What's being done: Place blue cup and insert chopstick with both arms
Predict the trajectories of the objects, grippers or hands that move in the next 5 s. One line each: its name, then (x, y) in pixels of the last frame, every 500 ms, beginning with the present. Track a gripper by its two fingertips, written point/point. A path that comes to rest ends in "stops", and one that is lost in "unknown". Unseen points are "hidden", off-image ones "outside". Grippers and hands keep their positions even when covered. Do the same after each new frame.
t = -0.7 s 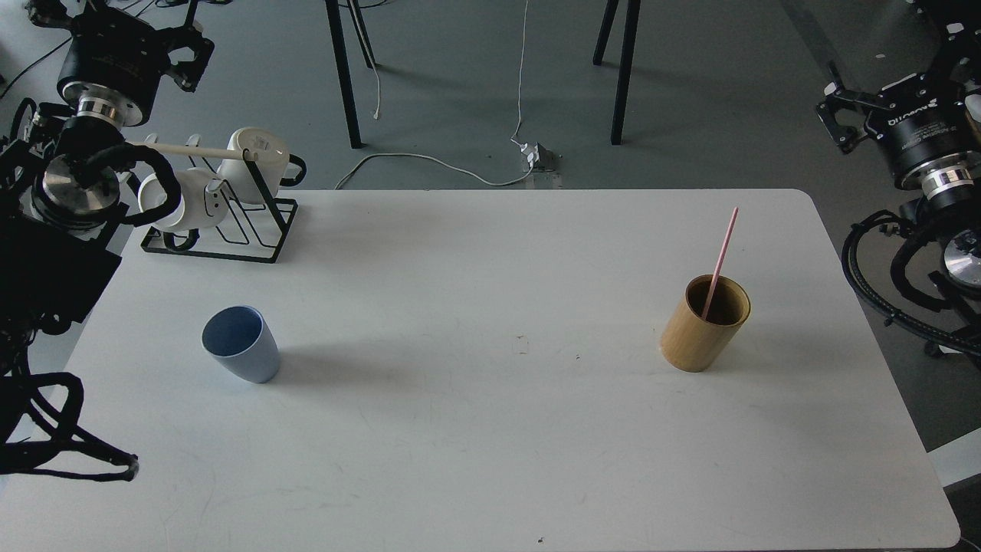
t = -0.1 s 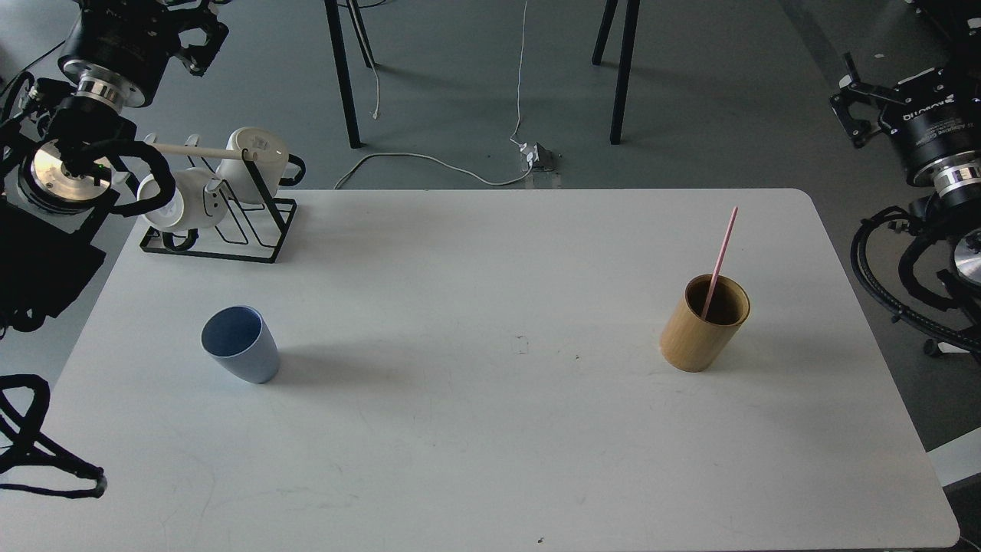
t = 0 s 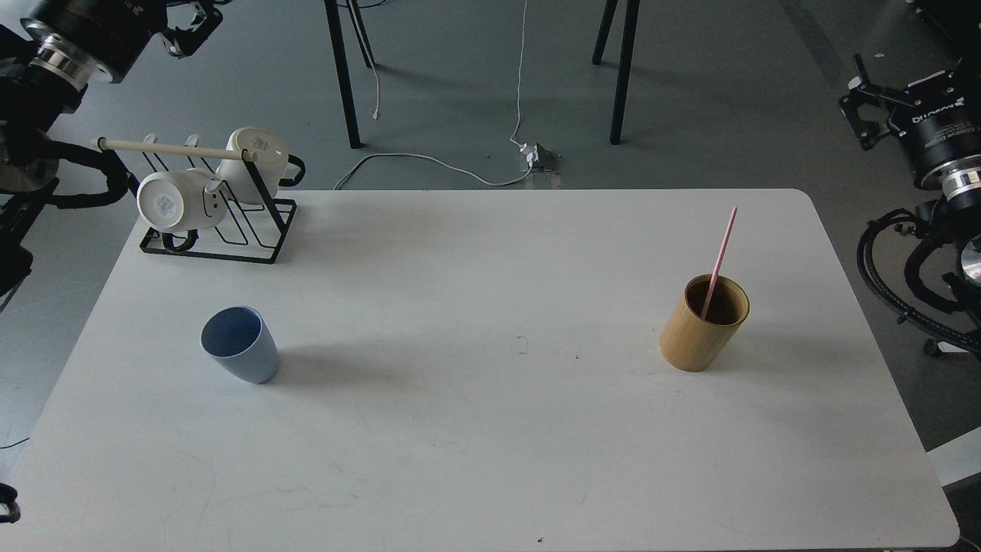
blue cup: (241, 343) (241, 343) (241, 343) (247, 341) (254, 338) (313, 281) (461, 286) (527, 324) (538, 345) (537, 354) (537, 357)
robot's left gripper: outside (213, 65)/(190, 103) (223, 291)/(182, 268) (227, 318)/(202, 306) (227, 318)/(227, 318) (272, 251)/(272, 251) (473, 253)/(473, 253) (537, 291)/(537, 291) (530, 316)/(528, 311) (535, 327)/(525, 311) (598, 222)/(549, 201)
robot's right gripper: (956, 10)/(859, 53) outside/(894, 59) outside/(909, 52) outside/(923, 52) outside/(923, 48) outside/(924, 36) outside/(937, 4) outside/(963, 6) outside/(964, 10) outside/(968, 16) outside

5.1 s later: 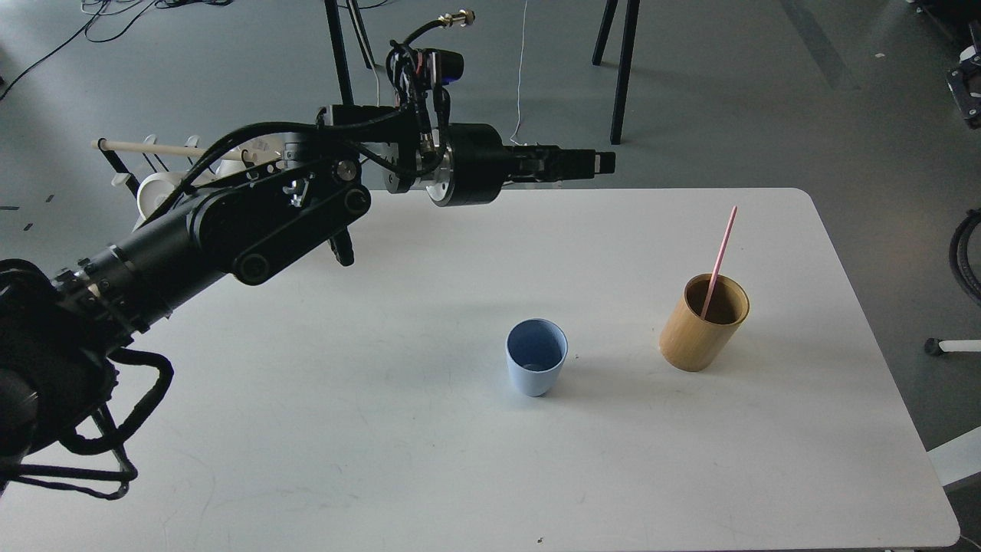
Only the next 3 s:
pink chopstick: (714, 282) (714, 282) (714, 282) (714, 282) (711, 281) (729, 241) (701, 86)
robot's left gripper: (606, 149)/(555, 154) outside outside outside/(268, 6) outside/(255, 1) outside outside
robot's right gripper: outside/(971, 19) outside/(881, 57) (767, 142)/(803, 158) (700, 240)/(729, 244) (703, 258)/(706, 258) (730, 216)/(732, 216) (705, 50)/(706, 49)

